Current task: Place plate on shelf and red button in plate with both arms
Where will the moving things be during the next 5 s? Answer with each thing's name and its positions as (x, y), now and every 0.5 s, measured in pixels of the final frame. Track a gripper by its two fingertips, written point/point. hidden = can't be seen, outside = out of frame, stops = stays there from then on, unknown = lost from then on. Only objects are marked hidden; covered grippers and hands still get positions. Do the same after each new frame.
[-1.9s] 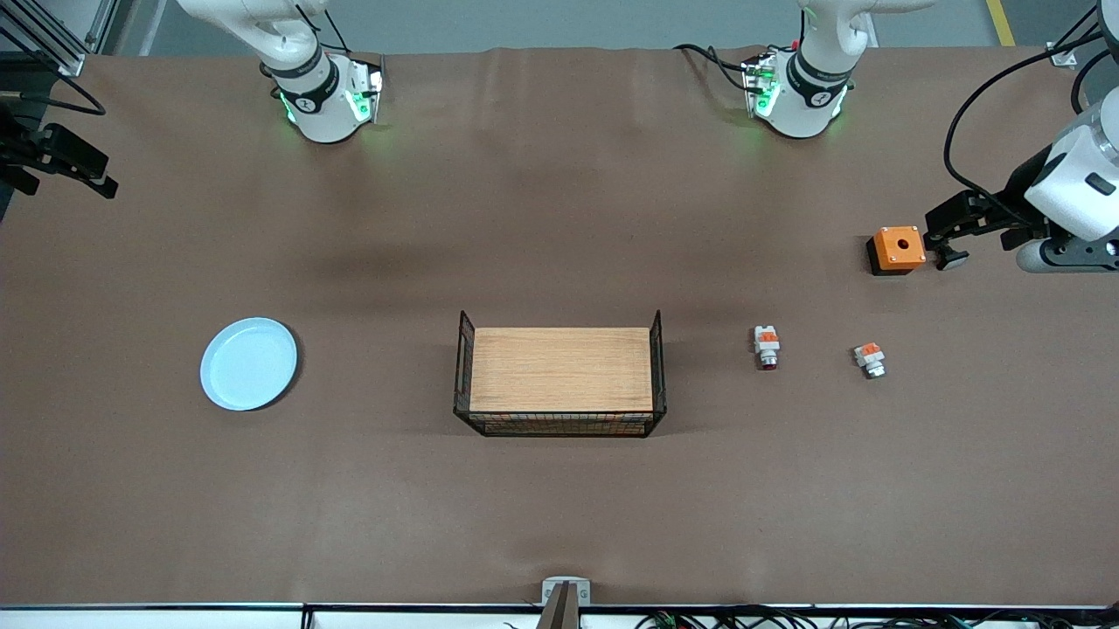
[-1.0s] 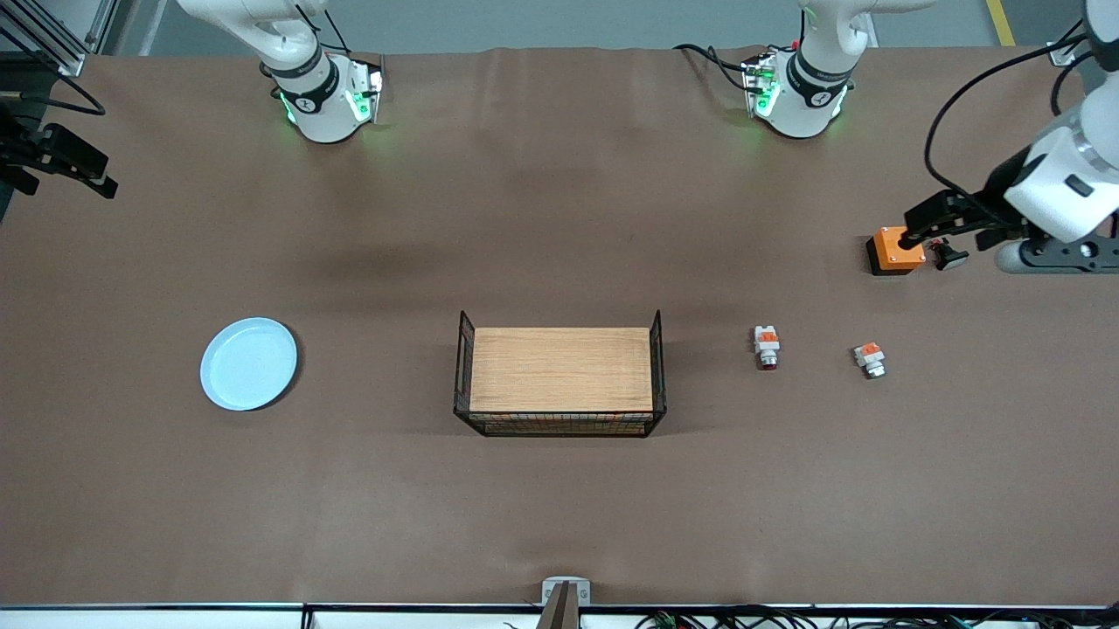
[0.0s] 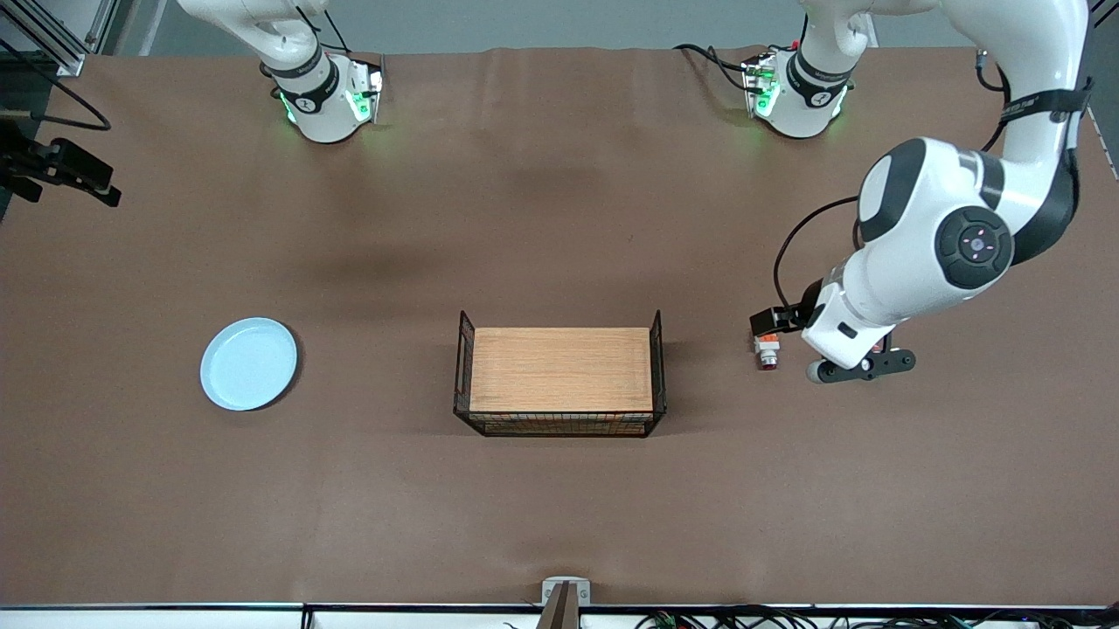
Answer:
light blue plate: (248, 363) (248, 363) (248, 363) (248, 363) (248, 363) (248, 363) (248, 363) (248, 363) (242, 356) (232, 345) (224, 322)
red push button with white and orange body: (766, 346) (766, 346) (766, 346) (766, 346) (766, 346) (766, 346) (766, 346) (766, 346) (771, 346) (780, 345) (797, 343)
robot's left gripper: (759, 329)/(814, 321) (757, 343)/(809, 340) (750, 349)/(797, 349) (742, 347)/(787, 348) (738, 347)/(782, 348) (747, 347)/(791, 349) (748, 346)/(791, 347) (750, 347)/(785, 347) (757, 348)/(776, 348) (764, 347)/(784, 347) (789, 350)/(811, 350)
robot's right gripper: (41, 195)/(115, 200) (47, 216)/(120, 221) (83, 273)/(147, 280) (101, 319)/(158, 324) (141, 349)/(188, 350) (168, 359)/(213, 356) (177, 360)/(219, 358) (187, 360)/(221, 359) (205, 359)/(214, 358) (204, 352)/(205, 352) (176, 294)/(177, 294)

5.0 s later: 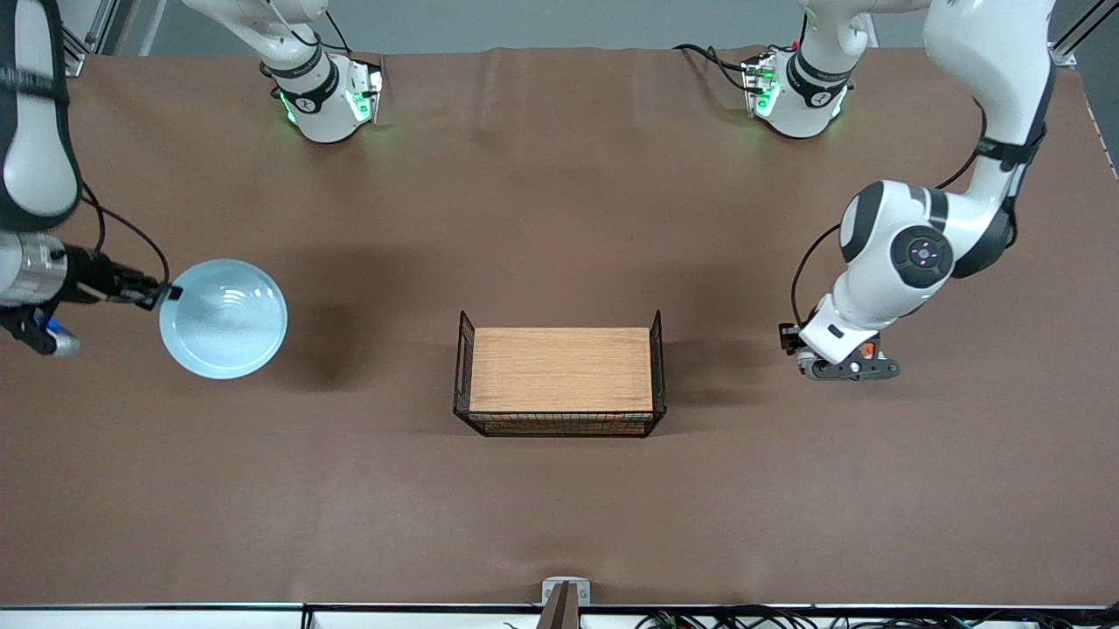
light blue plate: (224, 318) (291, 255) (414, 223) (517, 259) (544, 307) (554, 333) (554, 344) (554, 354) stops
red push button with white and orange body: (799, 342) (838, 339) (835, 315) (785, 301) (780, 299) (771, 302) (735, 309) (697, 316) (677, 327) (656, 337) (630, 340)
robot's left gripper: (791, 350)/(813, 350) (820, 339)/(845, 336) (828, 333)/(850, 321) (775, 320)/(792, 302) (771, 318)/(787, 299) (765, 322)/(777, 300) (730, 316)/(739, 293) (691, 328)/(697, 304) (677, 348)/(680, 323) (657, 358)/(660, 333) (626, 359)/(630, 335)
robot's right gripper: (177, 288)/(178, 289) (248, 200)/(249, 202) (400, 156)/(401, 158) (518, 196)/(518, 197) (551, 249)/(551, 251) (562, 278)/(562, 280) (564, 291)/(564, 292) (566, 294)/(564, 301) (568, 282)/(561, 322) (526, 261)/(542, 312) (379, 249)/(429, 287)

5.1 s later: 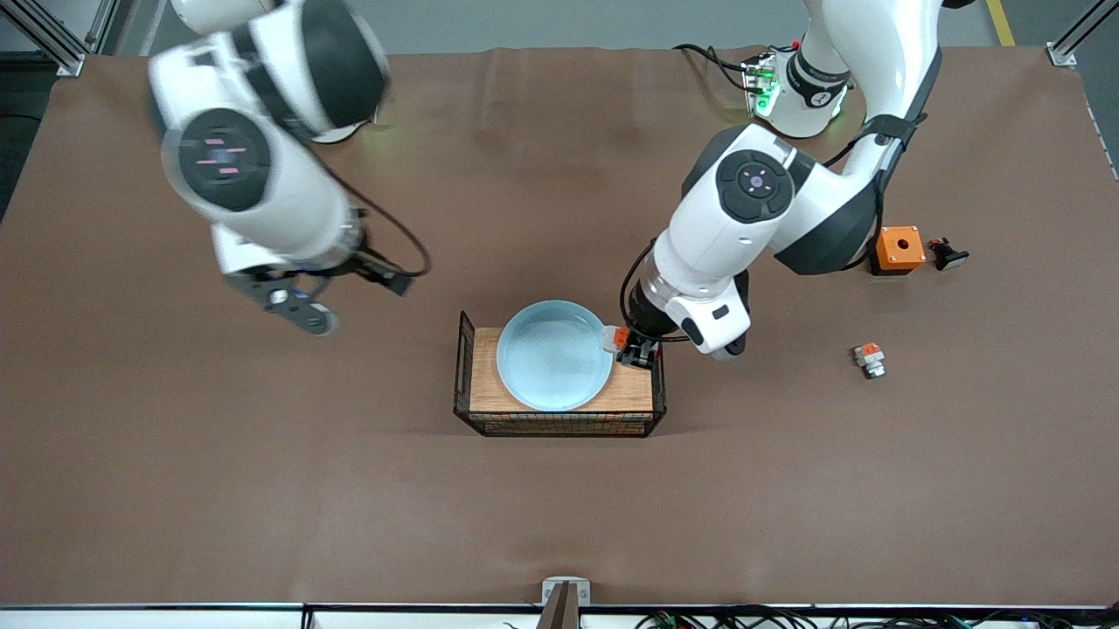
red push button with white and orange body: (624, 341) (596, 343) (569, 351) (558, 360) (557, 366) stops
robot's left gripper: (623, 360)/(626, 336) (598, 359)/(600, 336) (570, 366)/(571, 343) (551, 374)/(552, 352) (552, 380)/(554, 359) (551, 386)/(554, 352) (573, 381)/(579, 328) (737, 361)/(756, 302) (894, 323)/(934, 280) (955, 290)/(1005, 264) (962, 284)/(1031, 279)
robot's right gripper: (338, 249)/(394, 282) (144, 265)/(212, 276) (93, 274)/(161, 279) (89, 267)/(156, 271) (75, 267)/(142, 272) (37, 246)/(111, 250) (29, 188)/(105, 191) (43, 190)/(117, 191) (46, 182)/(116, 183) stops

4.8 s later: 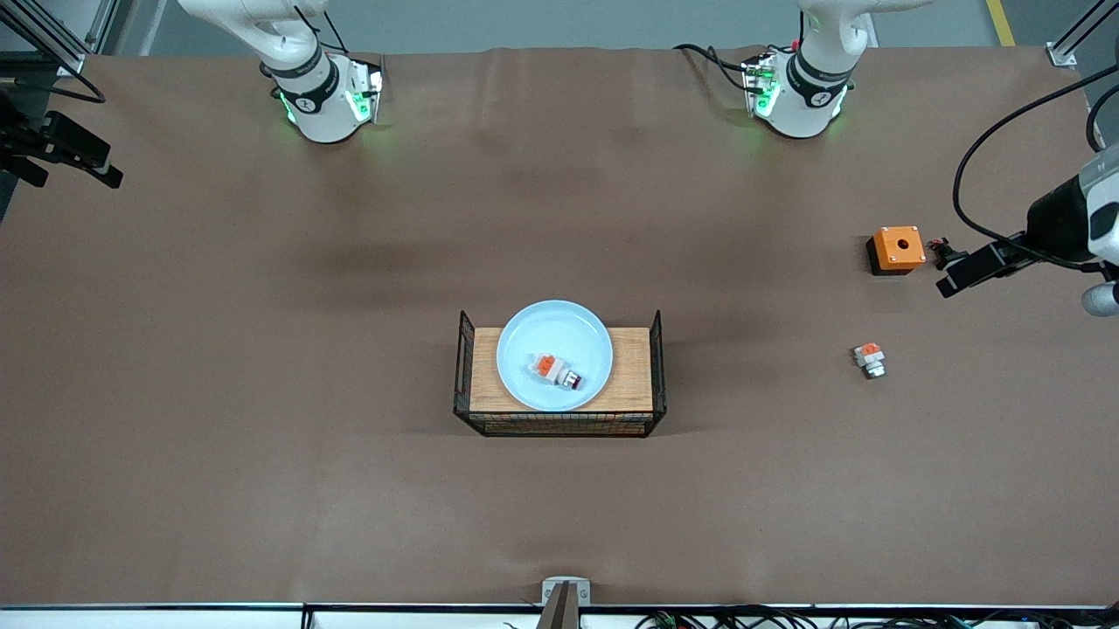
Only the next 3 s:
robot's left gripper: (944, 291)/(999, 271) (965, 284)/(1036, 281) (990, 289)/(1060, 282) (988, 289)/(1058, 283) (983, 286)/(1055, 281) stops

